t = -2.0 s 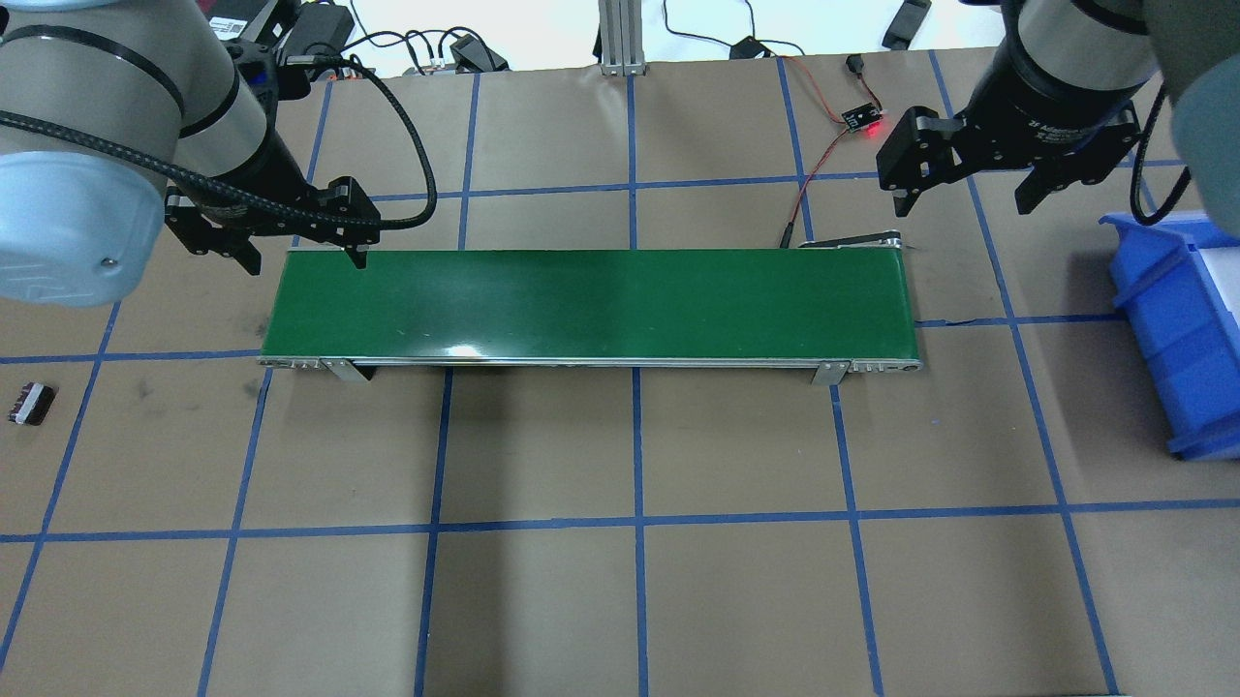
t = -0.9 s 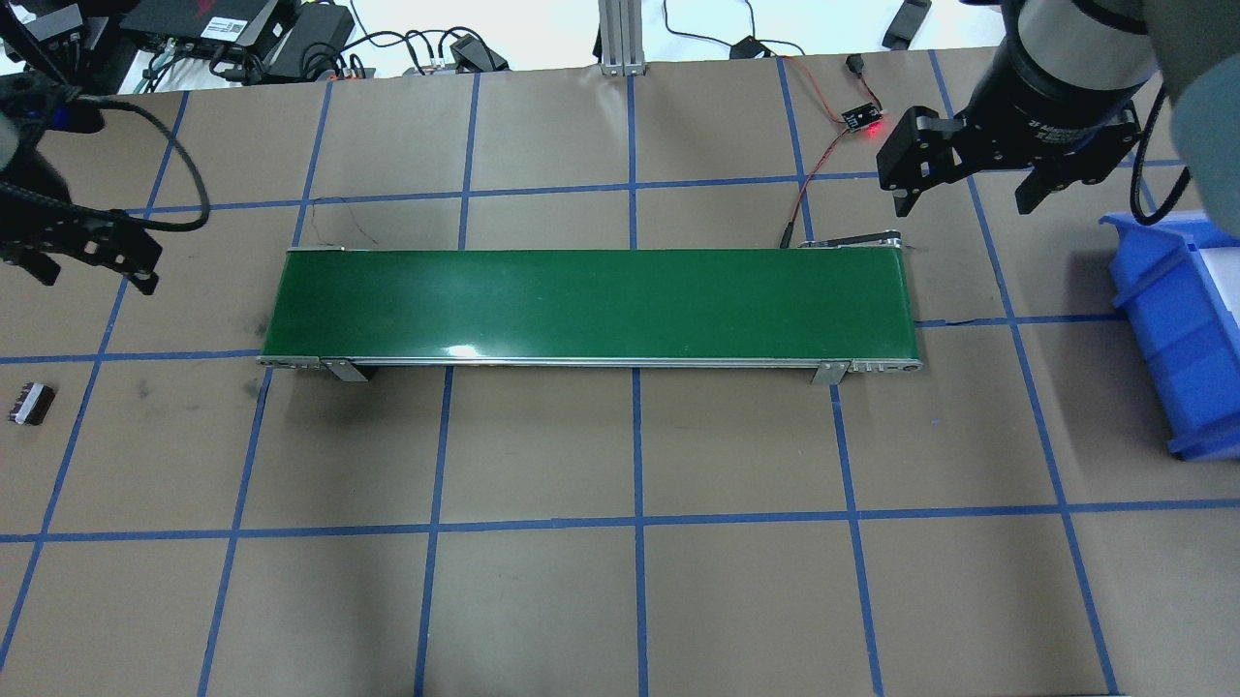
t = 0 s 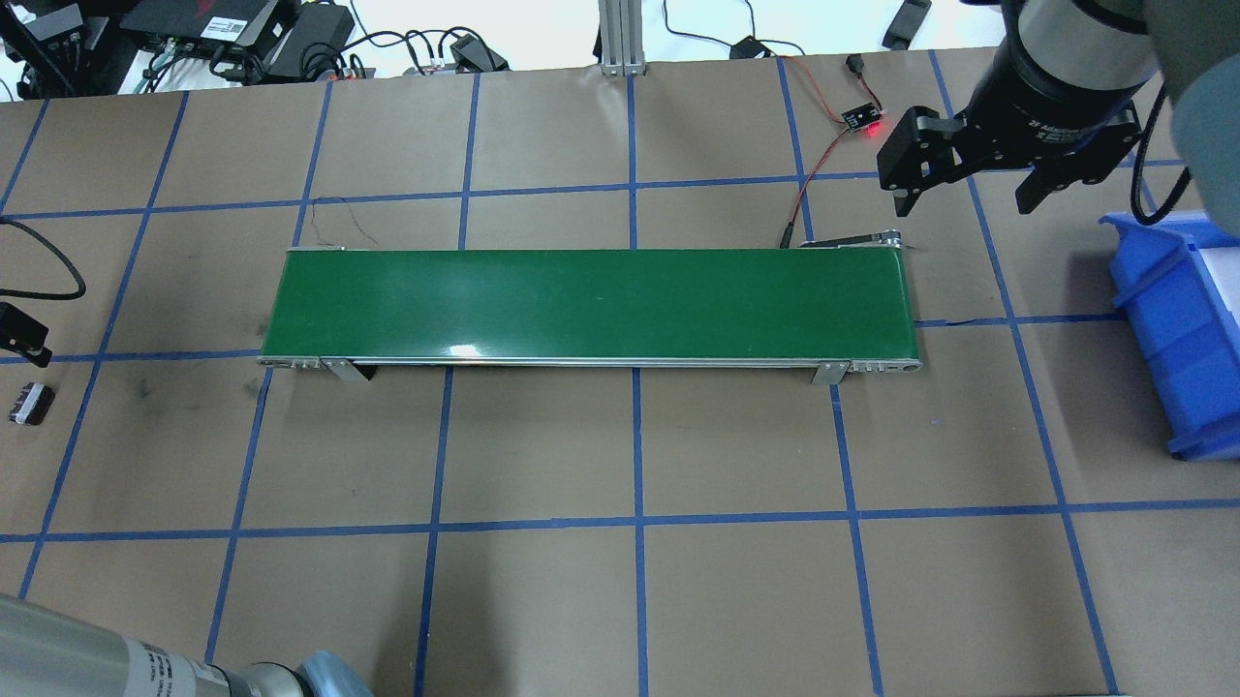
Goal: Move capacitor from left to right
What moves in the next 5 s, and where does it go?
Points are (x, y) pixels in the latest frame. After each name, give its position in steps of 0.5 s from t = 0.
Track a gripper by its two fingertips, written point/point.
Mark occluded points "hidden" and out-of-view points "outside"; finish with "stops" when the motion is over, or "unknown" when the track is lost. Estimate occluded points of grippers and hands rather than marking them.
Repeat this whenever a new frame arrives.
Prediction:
small black capacitor: (31, 403) (31, 403) (31, 403) (31, 402) (28, 351) (106, 277) (220, 253) (275, 263) (306, 273) (323, 277) (350, 277)
robot's left gripper: outside/(47, 363) outside/(54, 405) (6, 419)/(67, 417) (30, 416)/(54, 416) (11, 376)/(36, 377) (95, 284)/(122, 285) (230, 260)/(257, 259) (276, 278)/(301, 277) (306, 287)/(330, 286) (295, 284)/(338, 283) (240, 249)/(318, 243)

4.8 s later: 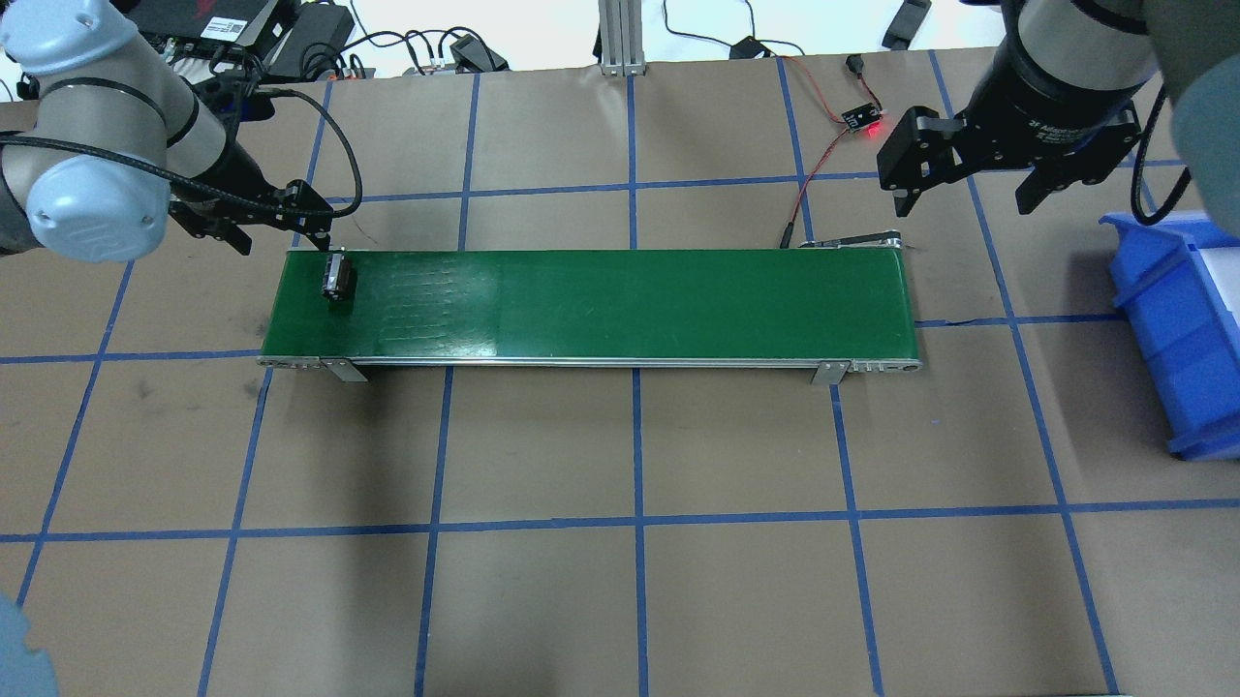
small black capacitor: (337, 277) (376, 277) (410, 277) (442, 277) (475, 277) (508, 277) (541, 277) (575, 277) (608, 277) (642, 277) (678, 277)
robot's left gripper: (257, 253)/(329, 250) (231, 260)/(314, 242) (210, 274)/(295, 252) (215, 277)/(299, 256) (217, 278)/(301, 258) (210, 281)/(295, 262) (193, 285)/(280, 270) stops
robot's right gripper: (928, 210)/(1049, 210) (928, 210)/(1049, 210) (928, 210)/(1049, 210) (928, 210)/(1049, 210) (928, 210)/(1049, 210) (921, 216)/(1039, 215) (876, 245)/(974, 246) (842, 229)/(926, 232) (815, 261)/(892, 267) (792, 273)/(865, 283) (787, 276)/(859, 287)

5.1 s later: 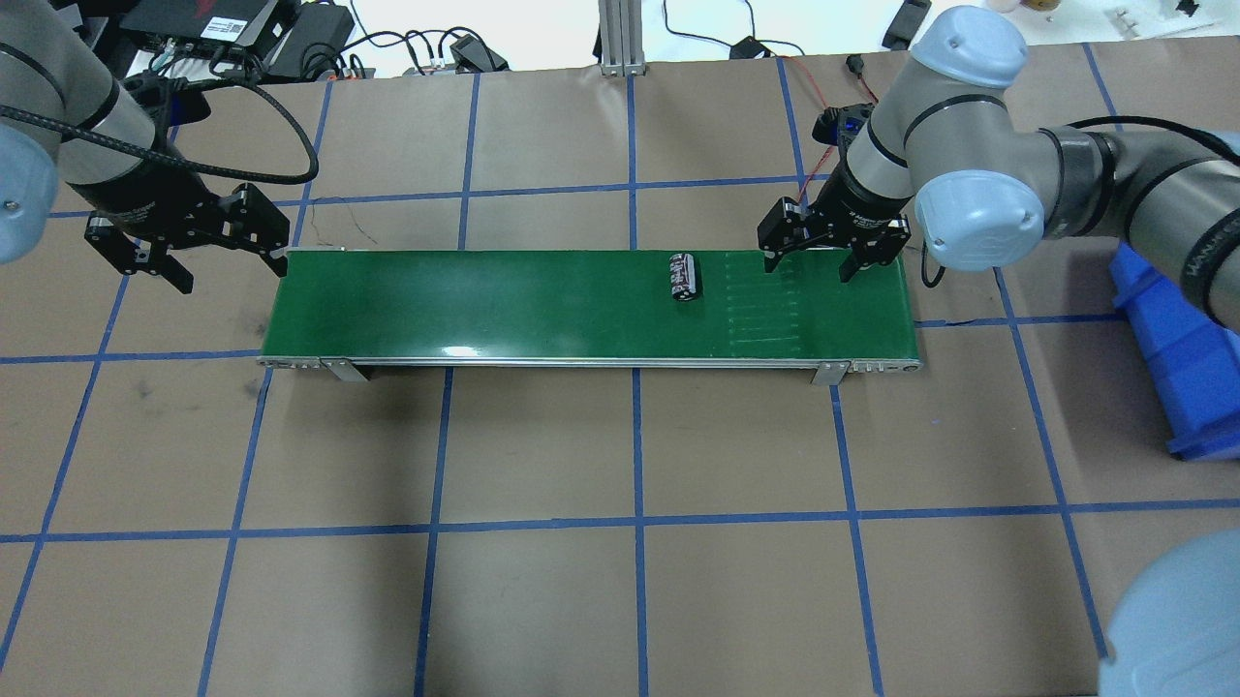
small black capacitor: (684, 277) (717, 277) (756, 277) (793, 277) (832, 278) (881, 248) (1030, 203) hidden hidden hidden hidden
robot's right gripper: (787, 277)/(859, 288) (787, 272)/(859, 284) (789, 268)/(860, 279) (794, 274)/(863, 283) (829, 289)/(875, 292) (871, 271)/(899, 270) (1038, 208)/(1069, 205) outside outside outside outside

